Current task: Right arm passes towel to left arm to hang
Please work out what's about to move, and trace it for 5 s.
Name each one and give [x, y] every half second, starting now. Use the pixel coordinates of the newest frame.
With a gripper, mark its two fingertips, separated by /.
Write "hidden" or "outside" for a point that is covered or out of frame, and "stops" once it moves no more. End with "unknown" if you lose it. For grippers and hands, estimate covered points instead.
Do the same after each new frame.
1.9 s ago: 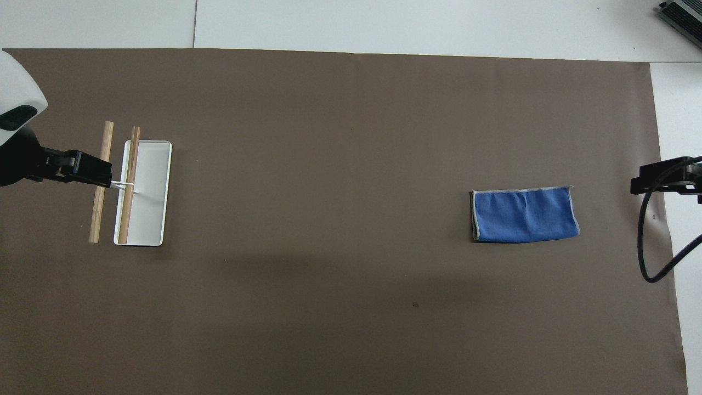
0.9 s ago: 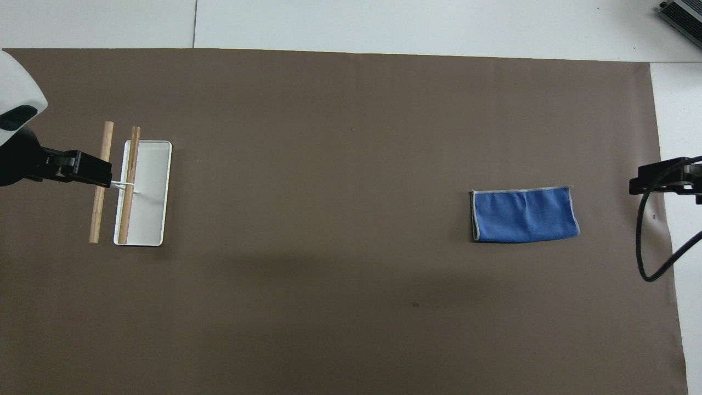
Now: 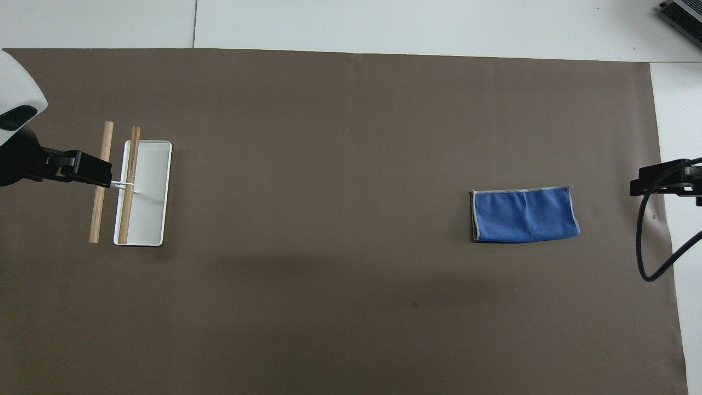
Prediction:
blue towel: [524, 215] [524, 215] [524, 215] [524, 215] [524, 215] [524, 215] [524, 215] [525, 215] [526, 213] [511, 197] [476, 176]
robot's right gripper: [697, 199]/[635, 189] [695, 200]/[633, 190] [669, 192]/[612, 184] [588, 181]/[543, 177] [556, 185]/[517, 186] [548, 201]/[510, 203] [545, 210]/[508, 213] [541, 213]/[513, 215] [527, 212]/[525, 212] [514, 195]/[512, 195] [487, 171]/[485, 171]

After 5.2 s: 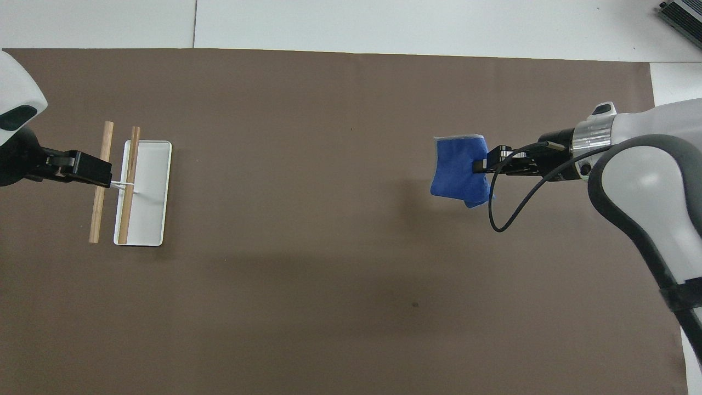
blue towel: [461, 169] [421, 156] [388, 147] [373, 147] [354, 156] stops
robot's left gripper: [105, 179]/[41, 174] [105, 179]/[41, 174] [133, 191]/[70, 182] [190, 159]/[133, 163] [268, 136]/[226, 171] [313, 146]/[289, 193] [321, 135]/[311, 182] [329, 131]/[323, 171] [336, 138]/[330, 179] [337, 144]/[335, 164] [324, 143]/[324, 144]
robot's right gripper: [473, 167]/[472, 166] [441, 150]/[441, 149] [409, 141]/[409, 139] [386, 143]/[386, 141] [374, 148]/[375, 146] stops

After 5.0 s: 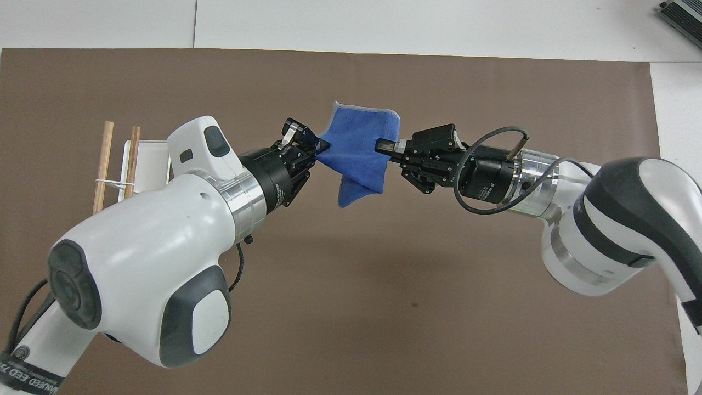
blue towel: [358, 151] [289, 158] [236, 146] [196, 146] [167, 152] [144, 156] [128, 163] [114, 166] [111, 174] [114, 176] [121, 176]
robot's left gripper: [323, 142]/[323, 144] [272, 118]/[272, 119] [216, 112]/[216, 113] [172, 115]/[172, 116] [121, 116]/[122, 117] [108, 122]/[108, 123] [89, 132]/[89, 133] [57, 144]/[58, 145] [50, 164]/[51, 165] [35, 167]/[38, 169] [9, 162]/[38, 180]
robot's right gripper: [375, 148]/[376, 146] [398, 166]/[392, 144] [467, 171]/[432, 161] [536, 159]/[492, 156] [630, 161]/[575, 157] [699, 190]/[637, 181] [695, 197]/[633, 189] [683, 195]/[620, 190] [664, 194]/[603, 187] stops

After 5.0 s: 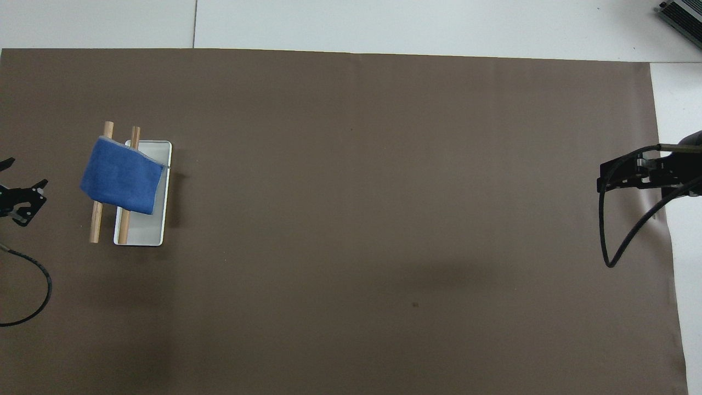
robot's left gripper: [8, 162]/[38, 181] [3, 143]/[51, 177] [83, 115]/[113, 161] [128, 115]/[137, 164] [151, 118]/[130, 158] [153, 130]/[108, 150] [127, 157]/[65, 156] [116, 164]/[54, 153] [109, 171]/[46, 160] [107, 172]/[43, 161] [97, 184]/[34, 173]

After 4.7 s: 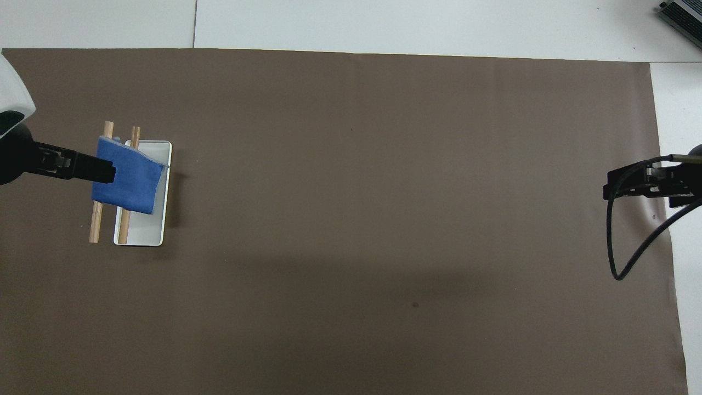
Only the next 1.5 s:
robot's left gripper: [109, 173]/[46, 162] [93, 189]/[28, 177] [102, 190]/[37, 183] [104, 191]/[39, 185]

